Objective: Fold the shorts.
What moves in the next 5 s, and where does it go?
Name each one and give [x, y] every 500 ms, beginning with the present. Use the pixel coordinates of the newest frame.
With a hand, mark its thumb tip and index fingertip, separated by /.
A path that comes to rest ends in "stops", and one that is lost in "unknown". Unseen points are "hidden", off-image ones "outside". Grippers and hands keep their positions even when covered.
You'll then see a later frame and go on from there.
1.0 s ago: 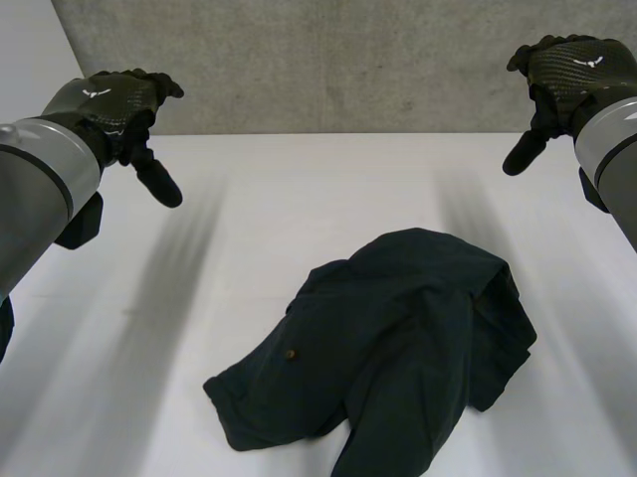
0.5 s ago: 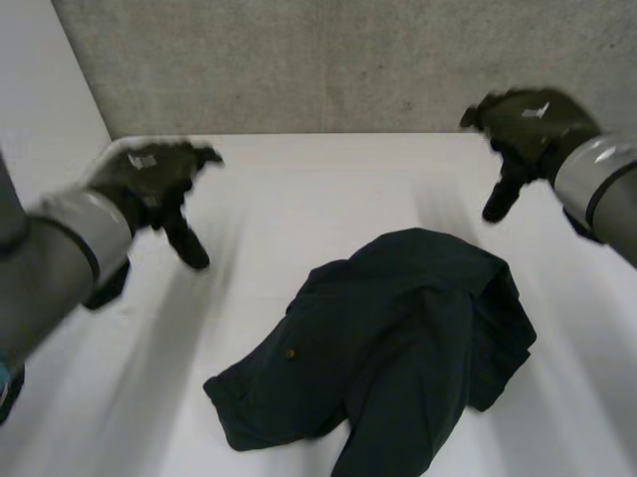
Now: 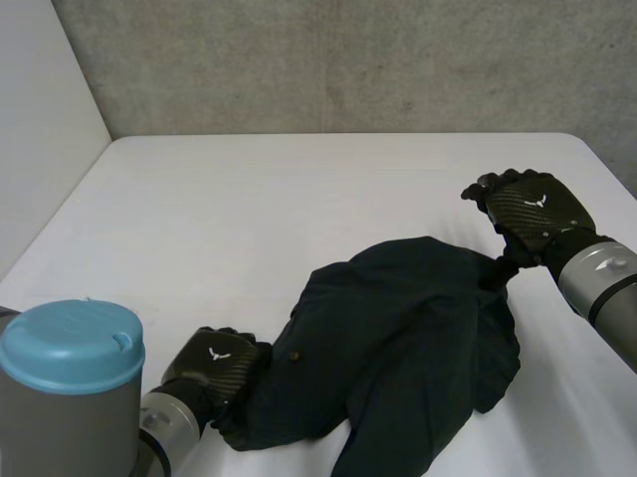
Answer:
dark green shorts: [382, 353] [356, 325] [330, 297] [315, 280] [314, 280] [337, 261] [370, 243] [363, 266] [363, 258] [336, 293] [329, 134]
left robot hand: [239, 422]/[269, 351] [306, 362]/[334, 288] [374, 301]/[400, 225] [293, 266]/[331, 153] [257, 266]/[287, 179] [264, 227]/[287, 149] [271, 209]/[298, 120] [322, 245]/[355, 207] [345, 226]/[365, 198] [274, 248]/[296, 221] outside
right robot hand: [488, 284]/[465, 196] [508, 272]/[489, 181] [528, 259]/[514, 167] [529, 274]/[488, 187] [447, 277]/[417, 228] [441, 201]/[424, 179] [448, 141]/[429, 121] [430, 191]/[408, 167] [436, 184]/[414, 161] [441, 237]/[421, 216] outside

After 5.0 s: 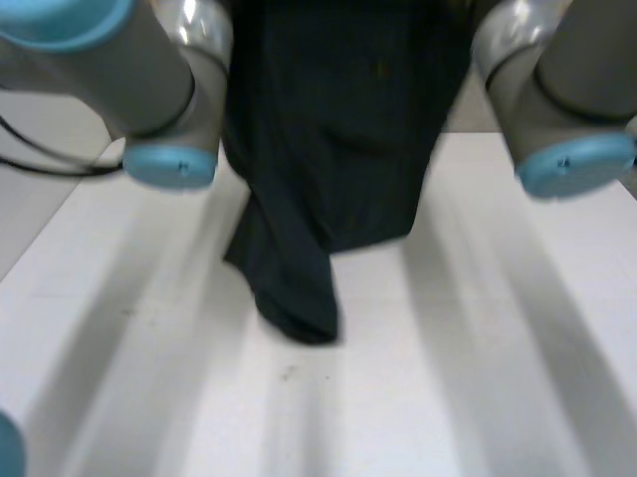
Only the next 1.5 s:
dark green shorts: [329, 134] [323, 179] [317, 224] [311, 268]
robot's left hand: outside [198, 149] [221, 270] [186, 298]
robot's right hand: outside [453, 147] [439, 323] [452, 318]

